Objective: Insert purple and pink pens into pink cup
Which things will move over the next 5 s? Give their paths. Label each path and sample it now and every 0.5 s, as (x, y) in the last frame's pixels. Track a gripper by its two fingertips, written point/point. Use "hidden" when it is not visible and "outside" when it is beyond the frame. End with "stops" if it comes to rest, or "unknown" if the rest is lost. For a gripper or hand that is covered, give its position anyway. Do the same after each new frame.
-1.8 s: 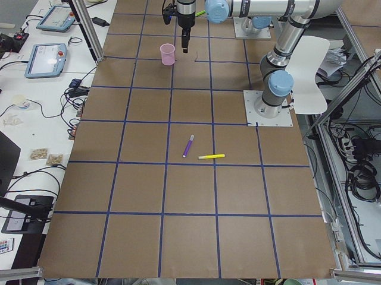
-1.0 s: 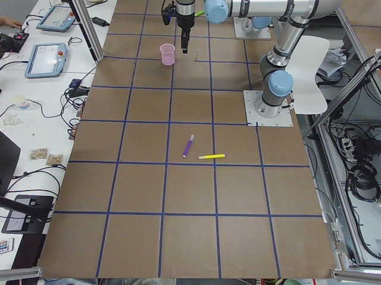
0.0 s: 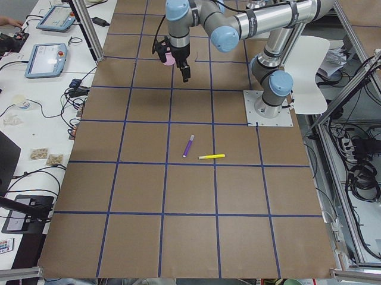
purple pen: (188, 146) (188, 146) (188, 146) (188, 146) (188, 146) (188, 146) (188, 146) (188, 146) (188, 146) (181, 123) (174, 101)
pink pen: hidden hidden (185, 8) (185, 8) (185, 8) (185, 8) (185, 8) (185, 8) (185, 8) (181, 4) (177, 1)
robot's left gripper: (186, 87)/(179, 74) (195, 122)/(183, 109) (200, 141)/(186, 129) (195, 152)/(183, 140) (193, 155)/(179, 145) (191, 155)/(177, 146) (191, 155)/(178, 146) (190, 154)/(181, 149) (186, 148)/(184, 146) (178, 130)/(176, 128) (171, 104)/(169, 102)
robot's right gripper: outside outside outside outside (187, 2)/(176, 2) (190, 6)/(180, 7) (190, 7)/(182, 8) (187, 7)/(182, 7) (185, 7)/(183, 7) (184, 4)/(182, 4) outside

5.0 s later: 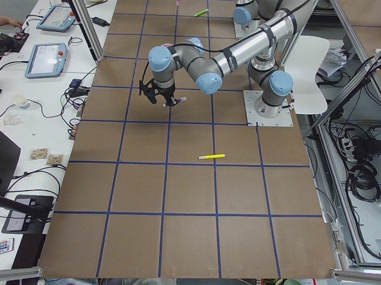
purple pen: (174, 102) (172, 86) (170, 69) (167, 57) (166, 55) (166, 55) (166, 54) (166, 53) (165, 50) (165, 45) (164, 43)
pink pen: (177, 1) hidden hidden hidden hidden hidden hidden (168, 52) stops
robot's left gripper: (171, 106)/(169, 104) (168, 77)/(166, 75) (164, 62)/(163, 60) (163, 58)/(162, 56) (163, 56)/(161, 54) (163, 56)/(161, 54) (163, 56)/(161, 54) (163, 55)/(161, 53) (163, 52)/(162, 50) (161, 45)/(160, 43) (164, 43)/(162, 41)
robot's right gripper: outside outside (173, 7)/(170, 7) (174, 20)/(171, 19) (173, 29)/(170, 28) (170, 38)/(168, 37) (170, 44)/(167, 43) (170, 37)/(159, 32) (167, 14)/(155, 7) outside outside

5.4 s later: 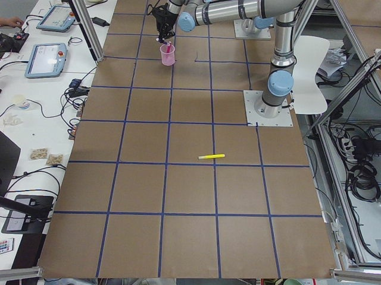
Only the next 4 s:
purple pen: (164, 43) (165, 44) (165, 45) (165, 47) (165, 51) stops
robot's left gripper: (160, 44)/(159, 42) (160, 46)/(158, 44) (162, 45)/(160, 43) (164, 47)/(162, 45) (165, 48)/(163, 46) (168, 47)/(161, 40) (167, 44)/(161, 33) (165, 52)/(162, 38) (172, 63)/(174, 51)

